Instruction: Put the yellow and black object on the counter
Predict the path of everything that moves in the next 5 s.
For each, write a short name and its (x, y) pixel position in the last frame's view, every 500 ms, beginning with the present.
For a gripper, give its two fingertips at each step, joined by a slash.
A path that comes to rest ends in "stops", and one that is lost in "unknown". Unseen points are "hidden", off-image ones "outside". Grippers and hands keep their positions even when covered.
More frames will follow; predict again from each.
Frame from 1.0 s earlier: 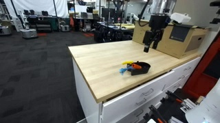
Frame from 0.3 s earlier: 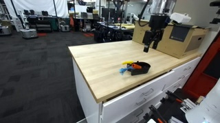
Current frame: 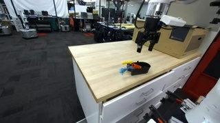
yellow and black T-handle hex key: (131, 64) (131, 64) (131, 64) (131, 64) (131, 64) (131, 64) (130, 63) (129, 60) (128, 56) (127, 51) (125, 48)
robot gripper: (139, 52)/(150, 51) (132, 56)/(144, 55) (128, 58)/(140, 57) (126, 59)/(138, 58) (125, 61)/(136, 60) (127, 63)/(135, 62) (129, 63)/(132, 62) (127, 59)/(130, 58) (125, 55)/(129, 54) (124, 50)/(127, 50) (121, 49)/(124, 48)

